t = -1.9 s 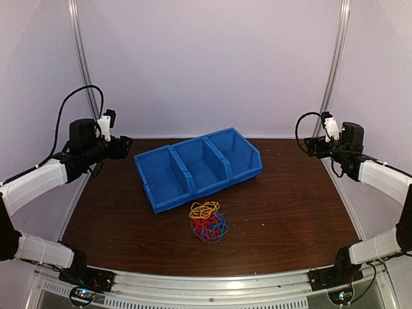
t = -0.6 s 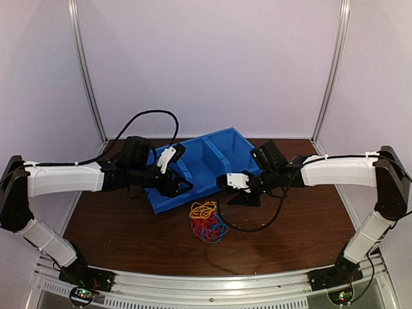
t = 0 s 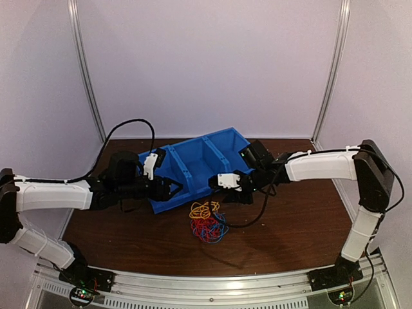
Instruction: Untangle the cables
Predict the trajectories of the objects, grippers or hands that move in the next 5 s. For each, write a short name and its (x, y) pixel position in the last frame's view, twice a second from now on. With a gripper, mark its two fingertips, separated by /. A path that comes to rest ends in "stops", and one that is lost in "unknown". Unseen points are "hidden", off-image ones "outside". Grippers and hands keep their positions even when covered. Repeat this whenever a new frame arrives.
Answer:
long yellow cable: (204, 209) (204, 209) (203, 209) (203, 209) (203, 209) (203, 209) (203, 209) (202, 209) (201, 209) (204, 205) (206, 198)
robot's left gripper: (171, 183)/(182, 187) (165, 171)/(176, 174) (163, 172)/(175, 175) (162, 172)/(174, 175) (170, 178)/(179, 184) (177, 176)/(188, 185) (164, 168)/(178, 173) (155, 169)/(169, 173) (152, 169)/(167, 174) (165, 176)/(178, 184) (183, 180)/(193, 193)
robot's right gripper: (223, 202)/(223, 194) (220, 206)/(219, 198) (218, 208)/(217, 201) (216, 204)/(216, 204) (216, 193)/(216, 193) (222, 198)/(221, 185) (221, 205)/(220, 199) (218, 209)/(217, 203) (213, 206)/(212, 204) (211, 194)/(211, 194) (213, 176)/(213, 176)

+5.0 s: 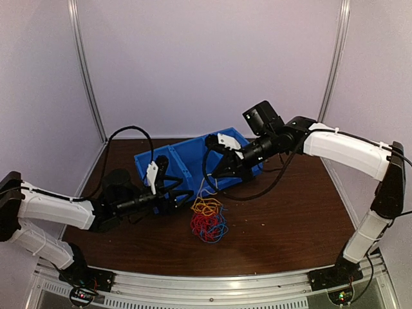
long yellow cable: (206, 198) (221, 181) (246, 148) (258, 143) (252, 171) (246, 179) (243, 179) (242, 178) (231, 175) (220, 175) (207, 178)
short yellow cable: (207, 209) (218, 206) (242, 185) (254, 187) (247, 203) (244, 203) (244, 203) (244, 203) (236, 204) (226, 207) (213, 211)
red cable: (205, 225) (210, 225) (237, 201) (253, 201) (244, 218) (242, 218) (242, 218) (242, 218) (238, 220) (233, 221) (227, 223)
blue cable: (214, 227) (221, 225) (241, 201) (254, 204) (250, 222) (248, 222) (248, 222) (248, 222) (246, 222) (241, 223) (235, 223)
robot's left gripper: (183, 180)/(193, 193) (214, 182)/(221, 192) (226, 190)/(230, 195) (218, 197)/(223, 204) (212, 161)/(223, 174) (233, 152)/(243, 164) (240, 156)/(246, 167) (250, 160)/(252, 164) (244, 156)/(244, 156) (220, 153)/(220, 153) (212, 152)/(212, 152)
robot's right gripper: (213, 176)/(213, 176) (224, 165)/(224, 165) (261, 93)/(261, 93) (277, 68)/(277, 68) (265, 131)/(265, 131) (254, 144)/(254, 144) (251, 143)/(251, 143) (249, 142)/(249, 142) (262, 152)/(263, 143) (240, 197)/(241, 187) (220, 215)/(222, 205)

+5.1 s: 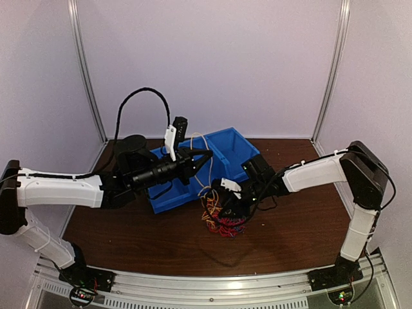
long yellow cable: (205, 178) (195, 161) (180, 131) (164, 132) (128, 136) (153, 158) (185, 168) (194, 173) (192, 173) (192, 177) (226, 177)
short yellow cable: (211, 212) (228, 204) (262, 191) (274, 190) (278, 190) stops
red cable: (226, 223) (241, 216) (269, 205) (279, 203) (283, 200) stops
blue cable: (234, 223) (243, 218) (268, 210) (278, 207) (283, 204) stops
robot's left gripper: (211, 153)/(211, 153) (194, 137)/(194, 137) (132, 67)/(132, 67) (94, 51)/(94, 51) (111, 62)/(111, 62) (153, 85)/(153, 85) (201, 110)/(202, 110) (210, 129)/(210, 129) (210, 120)/(210, 120) (205, 114)/(205, 114) (183, 145)/(196, 157)
robot's right gripper: (220, 215)/(221, 208) (236, 205)/(236, 205) (278, 195)/(278, 195) (294, 192)/(294, 192) (295, 190)/(299, 186) (299, 162)/(308, 153) (274, 174)/(277, 163) (239, 167)/(239, 154) (208, 163)/(209, 155) (203, 157)/(203, 157) (224, 140)/(224, 140)

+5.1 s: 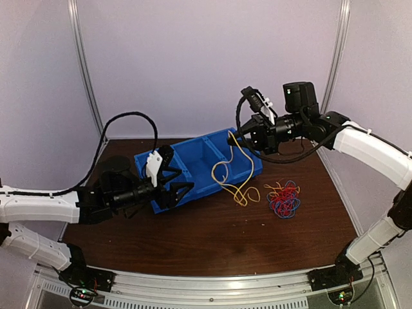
long yellow cable: (236, 177) (221, 178) (229, 173) (240, 156) (237, 171) (224, 177) (204, 152) (180, 127) (164, 123) (161, 150) (165, 171)
robot's left gripper: (181, 171)/(193, 184) (199, 180)/(209, 194) (219, 179)/(219, 179) (199, 205)/(199, 205) (196, 186)/(196, 186) (201, 155)/(201, 155) (187, 108)/(188, 108) (144, 37)/(145, 37) (143, 57)/(143, 57) (153, 112)/(153, 112) (165, 139)/(165, 139)
robot's right gripper: (228, 141)/(228, 141) (231, 142)/(231, 142) (242, 130)/(242, 130) (299, 66)/(299, 66) (289, 129)/(289, 129) (269, 184)/(269, 175) (272, 193)/(273, 184) stops

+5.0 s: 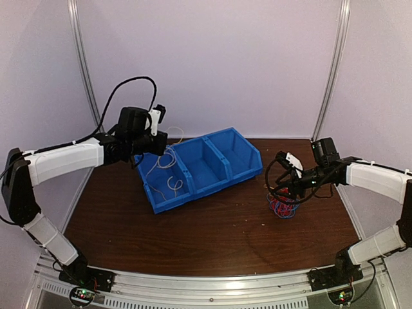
long yellow cable: (165, 171) (166, 178) (169, 188) (169, 187) stops
short yellow cable: (279, 191) (279, 191) (279, 191) (279, 191) (279, 191) (279, 191) (279, 191) (279, 191) (279, 191) (279, 191) (275, 181)
robot's left gripper: (165, 139)/(165, 139) (162, 161)/(162, 161) (167, 178)/(168, 178) (157, 170)/(172, 170) (158, 154)/(172, 155) (192, 141)/(202, 150) (201, 165)/(211, 174) (196, 166)/(206, 174) (195, 166)/(205, 174) (194, 166)/(205, 174) (200, 172)/(210, 180)
robot's right gripper: (273, 192)/(276, 183) (273, 193)/(276, 184) (273, 194)/(276, 185) (273, 195)/(276, 185) (274, 194)/(277, 185) (289, 167)/(294, 161) (279, 175)/(282, 169) (272, 184)/(275, 178) (271, 189)/(273, 183) (273, 188)/(273, 188) (274, 168)/(274, 168)

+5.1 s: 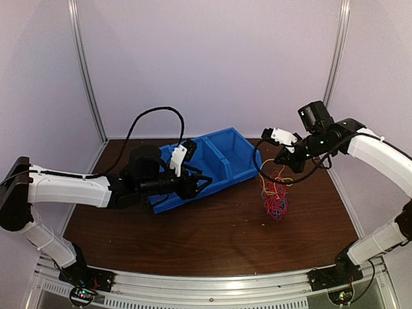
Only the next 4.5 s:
short yellow cable: (274, 179) (267, 185) (259, 196) (252, 200) (228, 209) (205, 216) (198, 212) (182, 207) (176, 208) (185, 208)
red cable: (275, 196) (266, 203) (260, 208) (255, 211) (241, 218) (230, 223) (238, 216) (275, 194) (286, 188) (286, 188)
blue cable: (276, 203) (269, 205) (265, 208) (259, 210) (246, 215) (232, 221) (236, 216) (275, 197) (289, 190) (290, 189)
robot's left gripper: (202, 172)/(211, 180) (230, 171)/(238, 180) (245, 179)/(251, 189) (249, 185)/(249, 185) (219, 187)/(219, 187) (192, 206)/(192, 206) (181, 206)/(181, 206) (161, 198)/(161, 198) (160, 199)/(160, 199) (177, 201)/(177, 201)
robot's right gripper: (275, 162)/(275, 162) (270, 173)/(270, 173) (261, 183)/(261, 183) (260, 186)/(259, 183) (241, 203)/(242, 194) (234, 225)/(233, 213) (233, 220)/(233, 219) (285, 190)/(286, 189) (289, 186)/(295, 181) (278, 165)/(283, 156)

